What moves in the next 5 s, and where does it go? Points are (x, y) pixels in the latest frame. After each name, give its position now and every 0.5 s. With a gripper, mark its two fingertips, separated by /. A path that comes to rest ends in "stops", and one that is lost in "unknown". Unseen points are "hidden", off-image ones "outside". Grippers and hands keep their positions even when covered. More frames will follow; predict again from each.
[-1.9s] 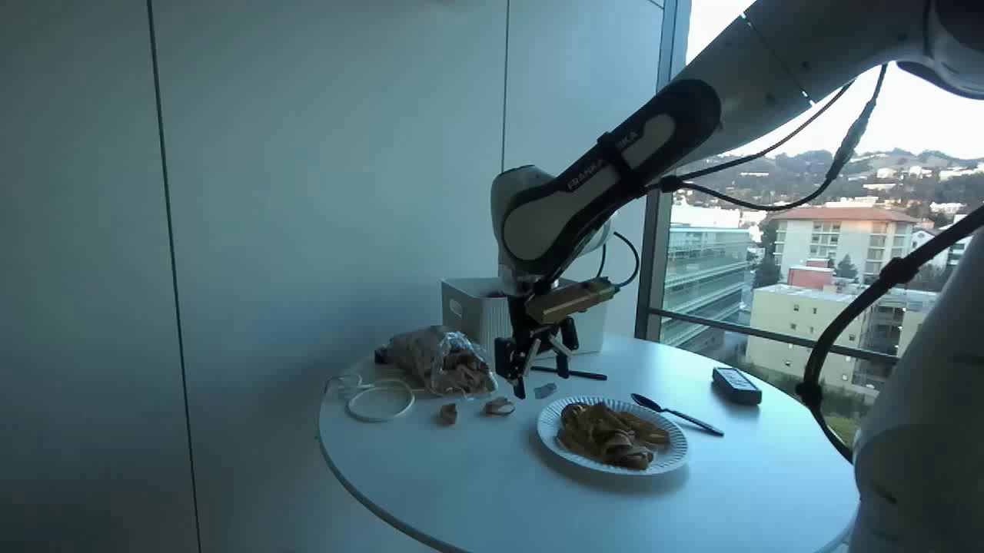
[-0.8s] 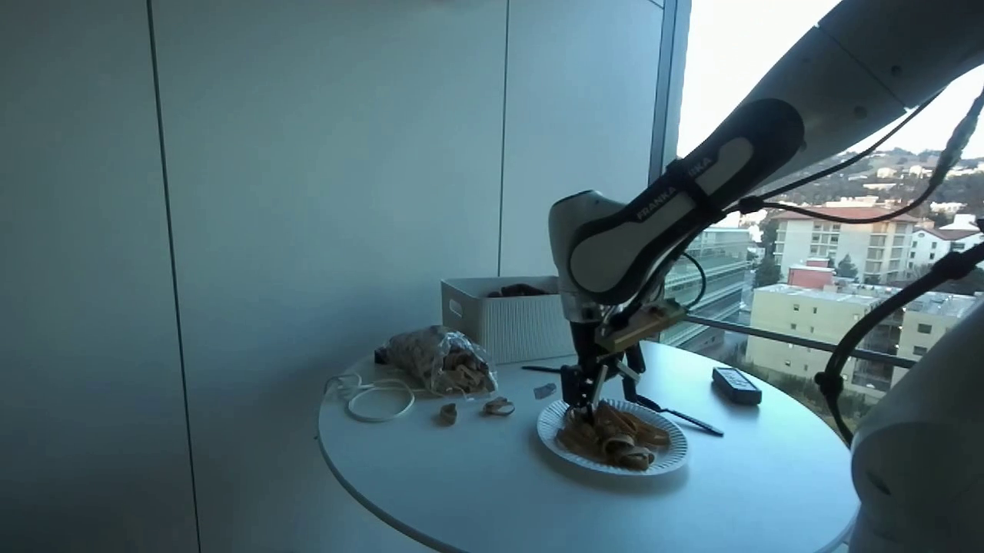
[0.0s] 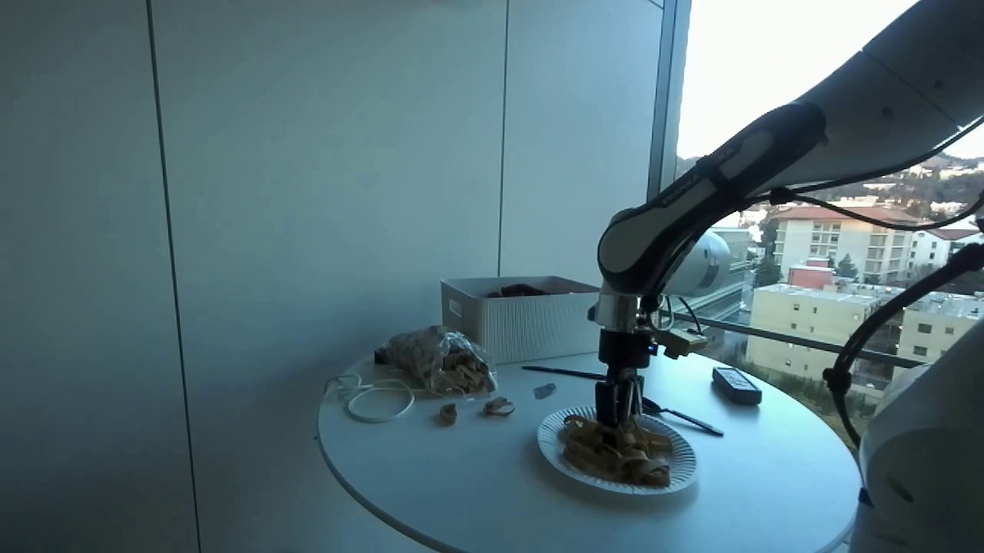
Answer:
white paper plate: (617, 450) (602, 434) stops
bunch of tan rubber bands: (618, 438) (607, 420) (589, 381) (555, 396) (503, 399) (491, 382) (490, 385) (476, 382) (463, 383) (469, 394) (470, 398)
bunch of tan rubber bands: (578, 441) (564, 426) (563, 425) (564, 427) (564, 427) (564, 427) (564, 427) (564, 427) hidden hidden (564, 427)
bunch of tan rubber bands: (644, 472) (634, 453) stops
tan rubber band: (577, 425) (562, 415) (564, 407) (567, 405) (568, 404) (569, 404) (569, 404) (569, 404) hidden hidden hidden
tan rubber band: (653, 442) (635, 427) stops
gripper: (622, 441)/(611, 449) (598, 423)/(596, 424) (580, 385)/(578, 387) (544, 399)/(543, 401) (476, 397)/(476, 400) (482, 372)/(481, 375) (478, 382)/(477, 386) (466, 371)/(464, 374) (467, 362)/(461, 369) (487, 362)/(464, 388) (518, 344)/(489, 377)

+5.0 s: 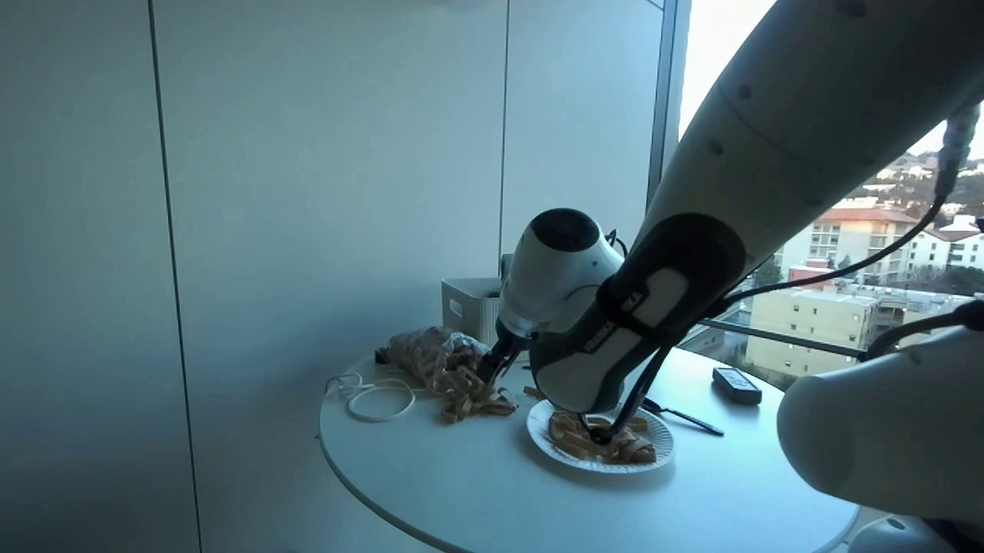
bunch of tan rubber bands: (584, 445) (584, 445) (584, 445) (584, 445) (584, 443) (584, 441) (576, 438) (576, 438) (575, 422) (564, 401) (514, 396)
bunch of tan rubber bands: (632, 450) (632, 450) (632, 450) (632, 450) (629, 450) (626, 450) (611, 442) stops
gripper: (518, 344)/(489, 377) (554, 358)/(529, 386) (612, 362)/(585, 386) (614, 362)/(590, 388) (600, 395)/(585, 421) (602, 435)/(593, 466) (583, 445)/(577, 466) (582, 449)/(581, 451) (581, 429)/(580, 432) (562, 399)/(561, 402) (509, 398)/(509, 402)

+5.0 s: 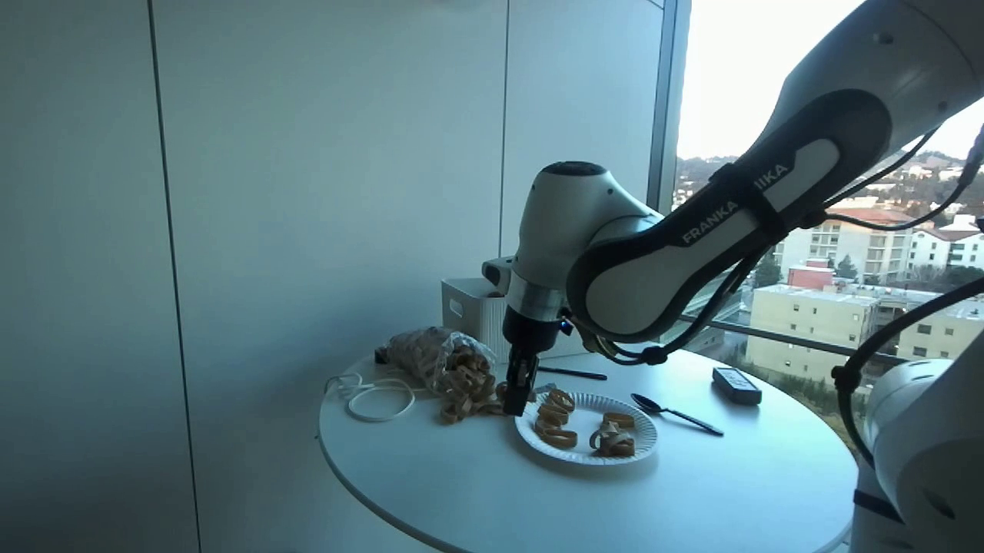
bunch of tan rubber bands: (514, 396) (495, 395) (483, 386) (465, 369) (466, 372) (469, 379) stops
gripper: (509, 398)/(509, 402) (492, 391)/(491, 395) (489, 384)/(488, 388) (474, 354)/(473, 358) (482, 345)/(471, 367) (518, 368)/(496, 408) (520, 367)/(500, 407) (519, 364)/(498, 403) (510, 375)/(489, 413) (551, 342)/(528, 378) (561, 349)/(547, 382)

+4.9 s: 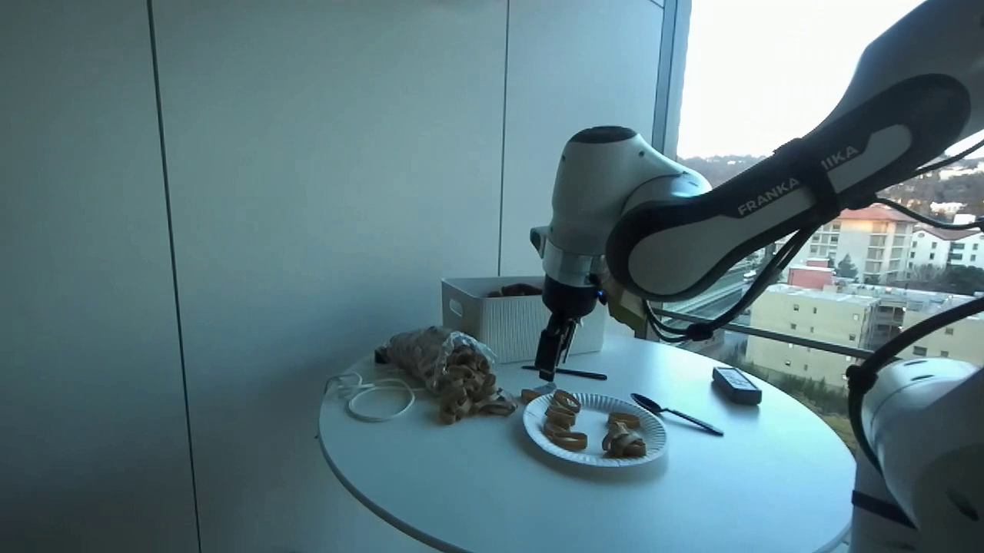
white paper plate: (595, 429) (594, 428) (594, 428) (593, 427) (587, 424) (581, 421) stops
bunch of tan rubber bands: (563, 430) (562, 430) (561, 429) (559, 428) (551, 418) (543, 408) (530, 394) (505, 374) (488, 368) (474, 365) (466, 368)
bunch of tan rubber bands: (624, 442) (623, 442) (621, 441) (619, 441) (611, 438) (603, 435) stops
gripper: (563, 341)/(546, 376) (567, 367)/(561, 398) (569, 392)/(572, 427) (558, 409)/(564, 443) (546, 414)/(551, 439) (536, 419)/(538, 425) (528, 389)/(529, 392) (504, 376)/(505, 379) (492, 366)/(493, 369) (481, 365)/(482, 369) (468, 355)/(468, 370)

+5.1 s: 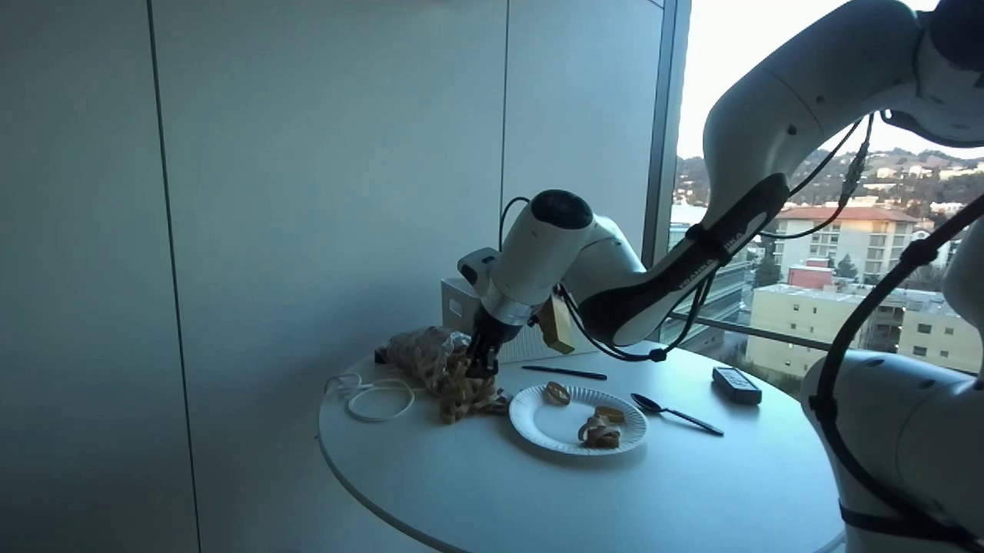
bunch of tan rubber bands: (600, 435) (600, 435) (600, 435) (600, 435) (600, 435) (600, 437) (606, 441) (601, 435) (592, 419) (570, 385) (529, 372)
tan rubber band: (557, 393) (557, 393) (557, 393) (557, 393) (557, 393) (556, 393) (552, 386) (541, 389) stops
tan rubber band: (609, 415) (609, 415) (609, 415) (609, 415) (609, 415) (609, 415) (607, 415) (598, 412) (591, 409) stops
gripper: (470, 353)/(469, 374) (500, 339)/(493, 379) (557, 348)/(545, 388) (577, 373)/(566, 411) (600, 391)/(586, 421) (605, 405)/(590, 435) (610, 419)/(595, 447) (600, 429)/(592, 444) (592, 430)/(590, 433) (568, 377)/(566, 381) (520, 378)/(519, 382)

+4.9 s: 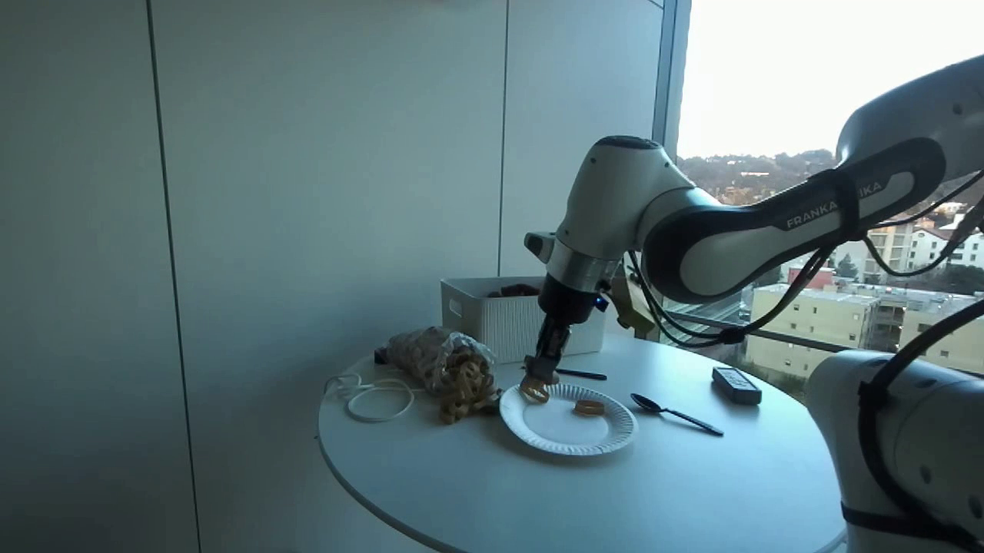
bunch of tan rubber bands: (540, 370) (501, 377) (485, 371) (472, 364) stops
gripper: (534, 372)/(533, 376) (493, 380)/(493, 385) (486, 368)/(486, 374) (469, 359)/(470, 366) (470, 343)/(472, 375) (498, 333)/(493, 377) (540, 345)/(527, 382) (537, 361)/(520, 392) (538, 373)/(518, 400) (534, 379)/(508, 399) (541, 383)/(513, 400)

